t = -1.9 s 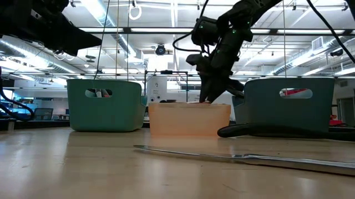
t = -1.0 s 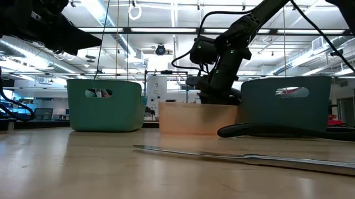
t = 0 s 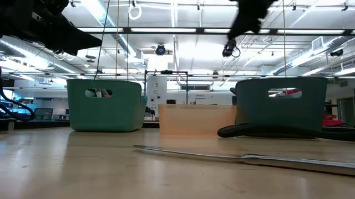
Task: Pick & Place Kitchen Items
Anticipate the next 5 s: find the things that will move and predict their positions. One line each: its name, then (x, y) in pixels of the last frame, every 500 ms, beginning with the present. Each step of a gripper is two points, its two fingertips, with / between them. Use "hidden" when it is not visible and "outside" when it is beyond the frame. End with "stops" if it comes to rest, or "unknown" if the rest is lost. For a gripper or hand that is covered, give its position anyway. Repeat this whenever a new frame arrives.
dark green basket: (280, 107) (280, 107) (280, 107) (284, 108) (287, 108) stops
robot's right gripper: (228, 39)/(228, 40) (286, 72)/(282, 75) (297, 77)/(292, 78) (311, 95)/(307, 94) (311, 95)/(308, 94) (319, 95)/(312, 93) (301, 82)/(297, 81) (264, 14)/(261, 19) (272, 81)/(270, 81) (265, 111)/(258, 106) (253, 118)/(248, 113)

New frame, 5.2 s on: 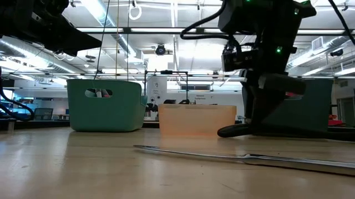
black serving spoon: (300, 132) (300, 132) (300, 132) (300, 133) (303, 93) (305, 53) (306, 36) (305, 36) (299, 35) (274, 46) (260, 74)
robot's right gripper: (254, 125)/(248, 119) (259, 129)/(252, 123) (260, 140)/(253, 134) (262, 140)/(259, 137) (248, 90)/(244, 92) outside/(229, 6) outside outside outside outside (237, 33)/(241, 35)

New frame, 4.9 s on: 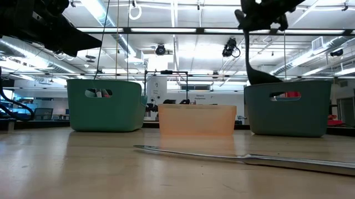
dark green basket: (287, 108) (301, 108) (310, 109) (312, 108) (309, 108) stops
black serving spoon: (258, 72) (265, 84) (268, 88) (277, 94) (278, 98) (273, 100) (269, 104) (266, 108) stops
robot's right gripper: (238, 28)/(242, 30) (242, 50)/(246, 51) (245, 55)/(249, 56) (255, 65)/(259, 66) (257, 87)/(261, 87) (246, 85)/(249, 85) (241, 91)/(250, 91) (234, 52)/(238, 54) (278, 54)/(273, 59) (311, 80)/(301, 82) (322, 96)/(316, 96)

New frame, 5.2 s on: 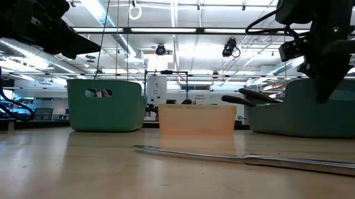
black serving spoon: (266, 108) (269, 109) (272, 109) stops
robot's left gripper: (100, 48)/(99, 47) (100, 48)/(99, 47) (100, 48)/(99, 47) (100, 48)/(99, 47) (99, 48)/(99, 47) (99, 47)/(99, 47) (99, 38)/(98, 38) (95, 21)/(95, 21) (98, 10)/(98, 9) (99, 52)/(99, 52) (114, 50)/(114, 50)
robot's right gripper: (321, 102)/(318, 102) (313, 101)/(312, 101) (316, 102)/(315, 102) (316, 102)/(314, 102) (300, 83)/(293, 85) (260, 8)/(255, 18) (273, 13)/(266, 22) outside outside (293, 37)/(293, 37) (323, 79)/(294, 91)

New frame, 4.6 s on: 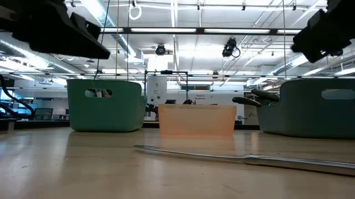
silver table knife: (253, 159) (253, 159) (252, 159) (248, 160) (244, 160) (239, 160) (234, 160) (219, 158) (219, 152) (228, 150) (229, 149)
robot's left gripper: (105, 54)/(105, 54) (114, 50)/(113, 50) (113, 52)/(113, 52) (113, 54)/(113, 53) (113, 83)/(112, 83) (125, 104)/(124, 104) (123, 116)/(123, 116) (133, 116)/(132, 116) (129, 121)/(129, 122) (129, 135)/(129, 135) (129, 140)/(128, 140)
robot's right gripper: (295, 45)/(292, 47) (329, 82)/(293, 96) outside/(333, 157) outside/(345, 169) outside/(341, 169) outside/(337, 168) outside/(326, 162) (299, 162)/(287, 153) (266, 170)/(263, 162) (257, 167)/(255, 161) (258, 168)/(255, 161)

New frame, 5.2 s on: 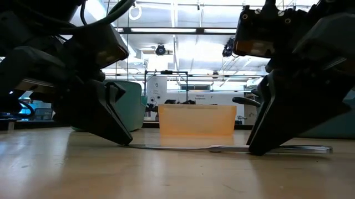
silver table knife: (228, 149) (229, 149) (230, 150) (231, 150) (230, 150) (225, 149) (222, 147) (219, 146) (210, 142) (204, 139) (204, 139)
robot's left gripper: (127, 141)/(127, 142) (126, 143)/(126, 143) (125, 144)/(125, 144) (125, 143)/(125, 144) (126, 139)/(123, 140) (130, 132)/(128, 133) (145, 120)/(139, 123) (133, 136)/(119, 143) (133, 143)/(124, 147) (129, 146)/(128, 146) (127, 147)/(127, 147)
robot's right gripper: (263, 172)/(259, 164) (329, 175)/(315, 170) outside/(351, 180) (336, 176)/(326, 171) (331, 171)/(320, 166) (324, 167)/(315, 162) (321, 164)/(312, 158) (312, 158)/(304, 153) (307, 156)/(300, 151) (301, 153)/(300, 152) (275, 125)/(268, 120)

